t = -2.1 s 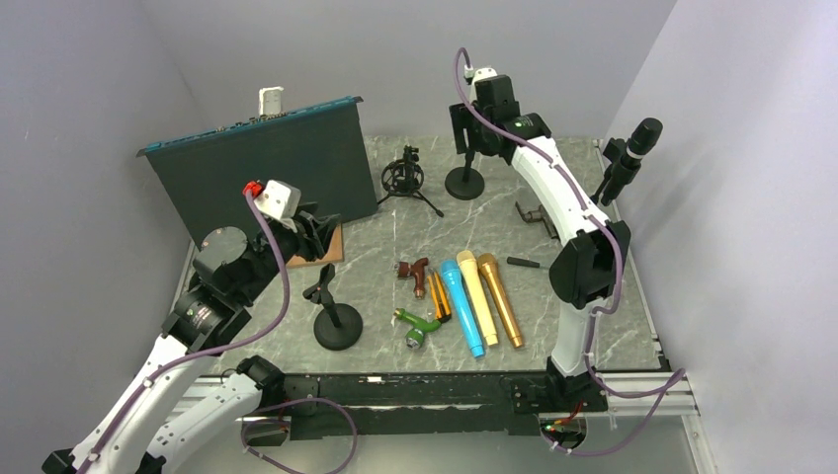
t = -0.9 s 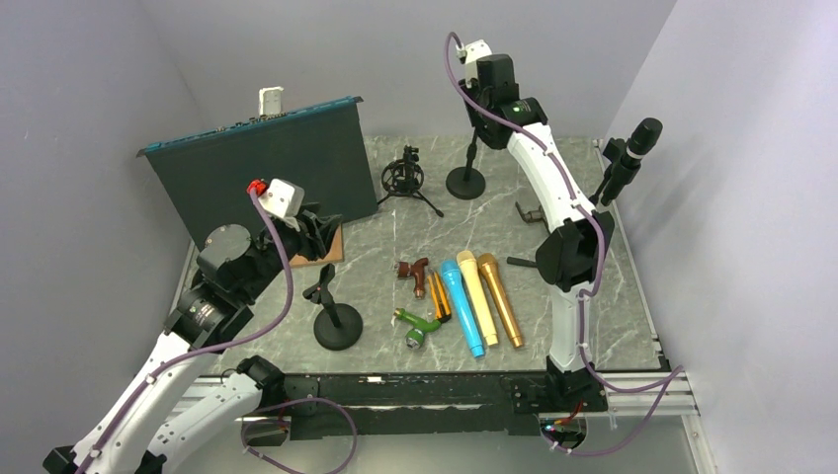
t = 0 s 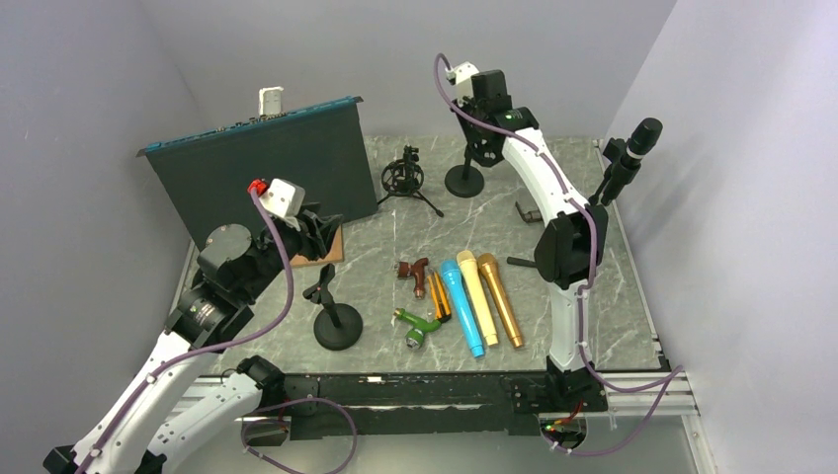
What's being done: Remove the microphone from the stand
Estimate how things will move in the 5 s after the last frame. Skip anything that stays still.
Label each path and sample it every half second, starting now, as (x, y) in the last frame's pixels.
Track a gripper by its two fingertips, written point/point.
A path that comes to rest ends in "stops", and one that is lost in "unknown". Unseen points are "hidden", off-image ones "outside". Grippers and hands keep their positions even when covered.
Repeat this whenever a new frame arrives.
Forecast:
black microphone: (627, 161) (627, 161) (627, 161) (627, 161) (627, 161) (627, 161) (627, 161) (627, 160) (626, 153) (618, 132) (568, 137)
black round-base microphone stand with clip: (593, 199) (593, 199) (593, 199) (593, 199) (593, 199) (593, 199) (593, 199) (593, 199) (591, 196) (579, 180) (540, 187)
robot's left gripper: (322, 205)/(341, 214) (324, 205)/(343, 215) (326, 205)/(344, 215) (328, 207)/(346, 216) (329, 208)/(347, 217) (334, 210)/(351, 220) (335, 210)/(352, 221) (338, 211)/(355, 221) (341, 212)/(357, 221) stops
robot's right gripper: (468, 135)/(471, 134) (457, 150)/(474, 142) (464, 148)/(500, 135) (518, 165)/(563, 162) (595, 160)/(641, 179) (627, 159)/(668, 185) (626, 149)/(660, 167) (634, 149)/(649, 156) (635, 144)/(650, 150) (617, 118)/(633, 121) (516, 120)/(530, 116)

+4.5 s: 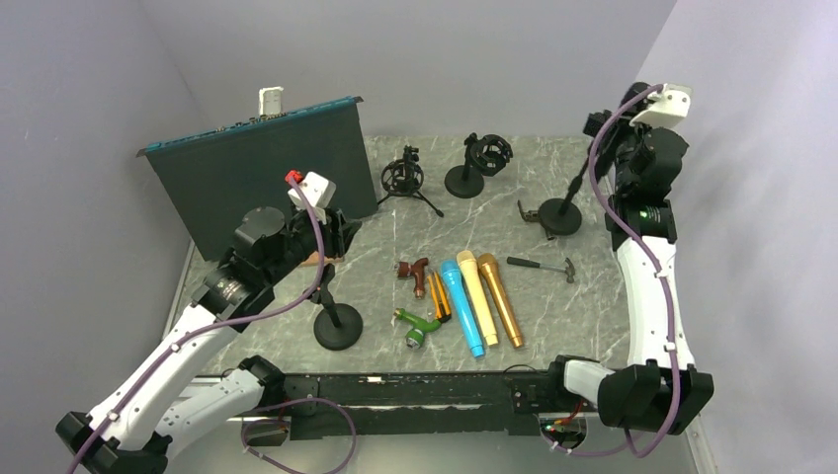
black microphone: (617, 131) (567, 137) (518, 144) (487, 149) (486, 152) (486, 155) (486, 153) (499, 103) (571, 116) (544, 179) (533, 220)
black round-base microphone stand with clip: (577, 179) (539, 187) (501, 195) (477, 201) (477, 202) (477, 203) (475, 205) (477, 203) (476, 203) (471, 206) (468, 210)
robot's left gripper: (344, 212)/(360, 221) (344, 211)/(363, 221) (360, 213)/(379, 227) (415, 169)/(430, 187) (453, 148)/(461, 168) (467, 157)/(469, 175) (467, 164)/(468, 172) (472, 162)/(475, 175) (471, 155)/(478, 170) (461, 156)/(472, 169) (461, 154)/(473, 166)
robot's right gripper: (615, 118)/(632, 121) (515, 121)/(529, 116) (478, 140)/(488, 131) (479, 145)/(489, 136) (477, 148)/(487, 138) (477, 150)/(486, 139) (477, 153)/(486, 143) (486, 90)/(497, 79) (565, 108)/(582, 107) (541, 163)/(555, 164) (529, 203)/(543, 204)

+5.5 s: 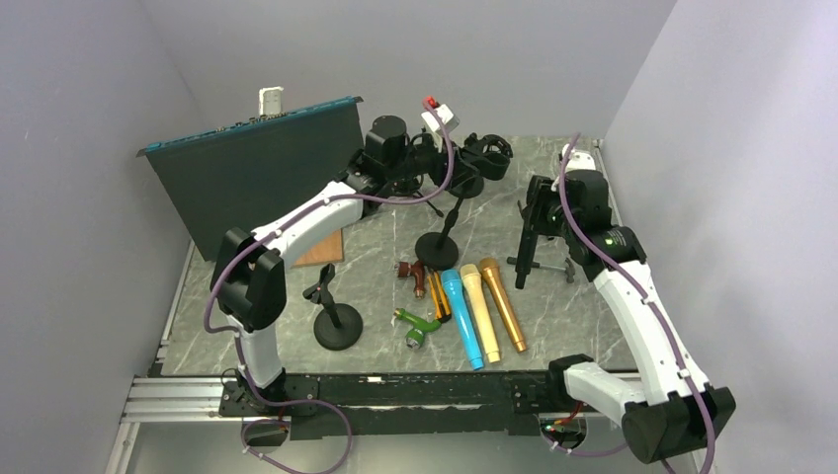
black microphone: (530, 232) (525, 240) (522, 256) (517, 277) (512, 284) stops
robot's left gripper: (469, 157)/(479, 171) (469, 145)/(478, 159) (464, 151)/(471, 166) (455, 150)/(462, 164) (452, 149)/(459, 163) (453, 152)/(461, 166) (454, 160)/(462, 174) (454, 162)/(463, 176) (450, 170)/(461, 185) (438, 178)/(446, 198) (425, 181)/(431, 199)
robot's right gripper: (527, 212)/(540, 214) (519, 219)/(532, 220) (516, 246)/(529, 246) (508, 260)/(521, 259) (499, 270)/(524, 267) (494, 218)/(531, 221) (468, 149)/(491, 161) (466, 154)/(484, 166) (460, 170)/(474, 179) (468, 181)/(478, 191) (467, 184)/(477, 191)

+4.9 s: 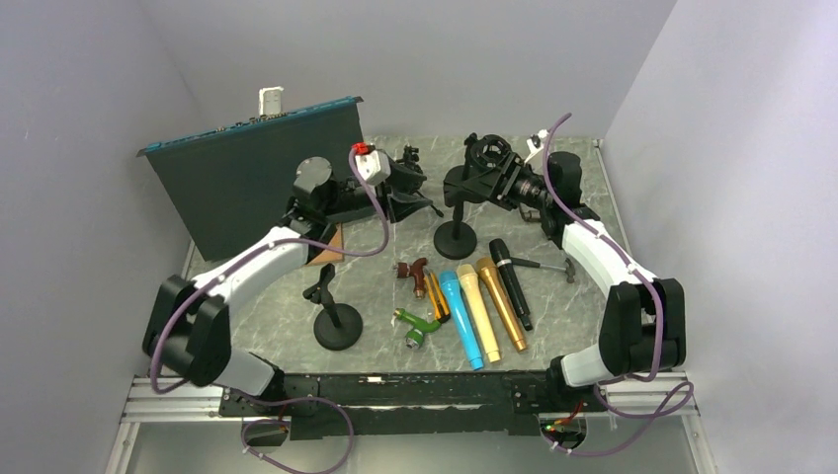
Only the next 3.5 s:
robot's left gripper: (427, 180)/(432, 200) (370, 169)/(388, 185) (325, 170)/(351, 180) (323, 176)/(347, 185) (319, 176)/(344, 185) (320, 177)/(344, 186) (313, 176)/(340, 185) (295, 172)/(323, 180)
robot's right gripper: (467, 184)/(477, 191) (466, 187)/(477, 192) (465, 187)/(477, 193) (465, 187)/(477, 192) (468, 187)/(479, 192) (467, 177)/(491, 184) (522, 179)/(561, 184) (550, 206)/(593, 212)

